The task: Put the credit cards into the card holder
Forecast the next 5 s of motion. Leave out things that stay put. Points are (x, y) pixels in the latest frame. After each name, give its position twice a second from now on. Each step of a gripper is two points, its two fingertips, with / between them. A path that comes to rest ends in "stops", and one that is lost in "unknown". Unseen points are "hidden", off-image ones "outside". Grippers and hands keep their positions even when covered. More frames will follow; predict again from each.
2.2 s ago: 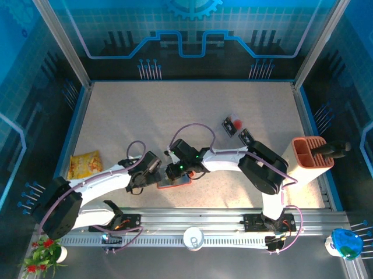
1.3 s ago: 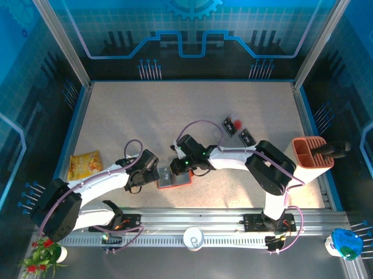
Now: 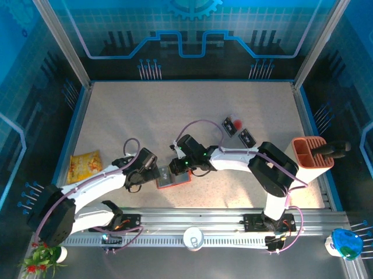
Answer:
robot's left gripper: (133, 180)/(153, 173) (132, 185)/(152, 178) (132, 185)/(152, 179) (132, 184)/(152, 178) (133, 174)/(153, 166) (147, 176)/(167, 170) (154, 178)/(174, 173) (153, 178)/(172, 174) (153, 178)/(169, 175) (153, 178)/(169, 175) (146, 175)/(165, 170)
robot's right gripper: (171, 169)/(172, 169) (173, 176)/(173, 175) (171, 177)/(171, 177) (170, 176)/(171, 176) (180, 162)/(180, 162) (181, 164)/(182, 164) (181, 167)/(181, 167) (179, 167)/(179, 167) (180, 167)/(182, 167) (176, 168)/(179, 168) (169, 169)/(174, 168)

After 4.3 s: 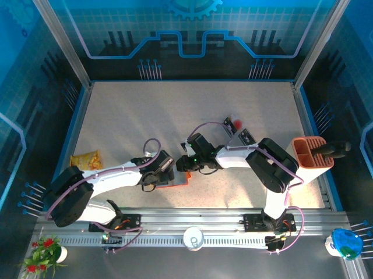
robot's left gripper: (153, 178)/(169, 175) (151, 178)/(169, 173) (135, 173)/(153, 165) (129, 176)/(148, 168) (131, 176)/(150, 167) (142, 168)/(161, 161) (149, 168)/(169, 164) (138, 175)/(159, 171) (133, 180)/(154, 175) stops
robot's right gripper: (177, 168)/(181, 168) (174, 169)/(178, 169) (158, 166)/(164, 165) (151, 175)/(157, 174) (157, 156)/(163, 156) (185, 143)/(190, 143) (204, 135)/(211, 135) (216, 124)/(223, 123) (221, 123)/(227, 121) (225, 122)/(231, 120) (226, 124)/(230, 122)

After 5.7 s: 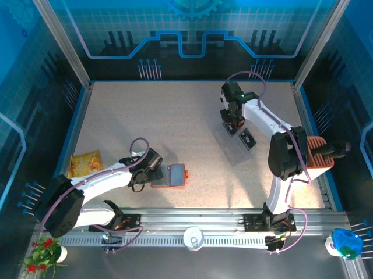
black credit card: (230, 127) (230, 127) (227, 123) (210, 134) (184, 155) (172, 166) (169, 168) (169, 171) (169, 172) (168, 174) (166, 175)
robot's right gripper: (228, 120)/(233, 119) (230, 124)/(232, 123) (227, 123)/(228, 122) (207, 130)/(208, 130) (182, 159)/(183, 159) (175, 164)/(175, 164) (173, 166)/(173, 166) (173, 168)/(173, 168) (173, 170)/(173, 170) (173, 172)/(174, 172) (173, 174)/(174, 175)

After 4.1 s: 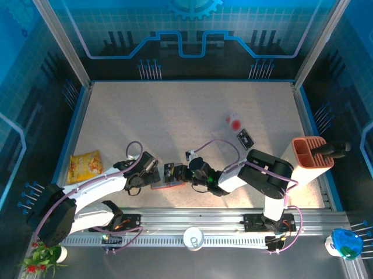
black credit card: (169, 173) (167, 174) (165, 176) (164, 177) (165, 177) (164, 177) (162, 178) (162, 178) (160, 178) stops
robot's left gripper: (133, 182)/(153, 177) (133, 182)/(154, 177) (133, 182)/(154, 177) (132, 182)/(152, 176) (128, 183)/(148, 175) (128, 187)/(148, 180) stops
robot's right gripper: (173, 170)/(173, 170) (173, 173)/(174, 173) (172, 174)/(172, 175) (165, 174)/(169, 175) (169, 171)/(172, 170) (169, 173)/(170, 173) (163, 176)/(163, 175) (169, 171)/(170, 171) (168, 174)/(168, 174) stops

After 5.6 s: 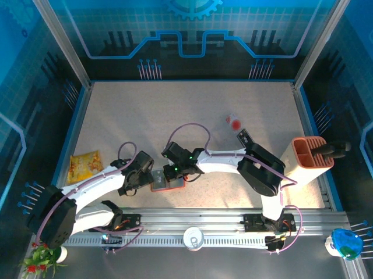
orange card holder: (168, 179) (167, 179) (166, 179) (169, 177) (173, 175) (173, 175) (173, 175) (174, 174) (177, 174) (179, 174) (186, 177)
black credit card: (159, 180) (157, 180) (157, 179) (160, 178) (164, 176) (164, 176) (165, 176) (166, 174) (170, 173) (173, 173) (182, 173)
robot's left gripper: (126, 188)/(146, 180) (127, 187)/(147, 179) (131, 180)/(151, 172) (138, 174)/(157, 167) (150, 171)/(167, 163) (152, 169)/(170, 163) (153, 169)/(171, 163) (157, 168)/(175, 161) (166, 160)/(180, 152) (170, 163)/(185, 156) (183, 161)/(198, 155)
robot's right gripper: (167, 176)/(168, 176) (166, 176)/(166, 176) (177, 175)/(177, 175) (183, 173)/(184, 173) (186, 171)/(186, 171) (186, 171)/(186, 171) (185, 171)/(186, 171) (185, 171)/(185, 171) (184, 171)/(185, 171) (197, 152)/(198, 152) (209, 163)/(212, 164)

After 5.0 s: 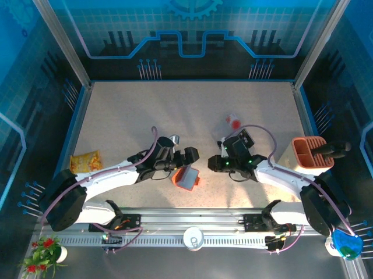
robot's left gripper: (183, 162)/(198, 156) (185, 165)/(201, 159) (184, 168)/(200, 163) (185, 169)/(200, 164) (193, 174)/(209, 169) (188, 158)/(204, 153) (159, 156)/(176, 147) (161, 165)/(180, 161) (170, 172)/(190, 172) (168, 173)/(188, 174) (168, 173)/(188, 175)
robot's right gripper: (209, 164)/(212, 164) (202, 179)/(208, 178) (196, 182)/(203, 181) (201, 173)/(202, 173) (212, 163)/(218, 164) (206, 170)/(210, 169) (184, 173)/(185, 172) (200, 179)/(200, 179) (199, 178)/(199, 178) (199, 178)/(200, 178) (202, 167)/(207, 166)

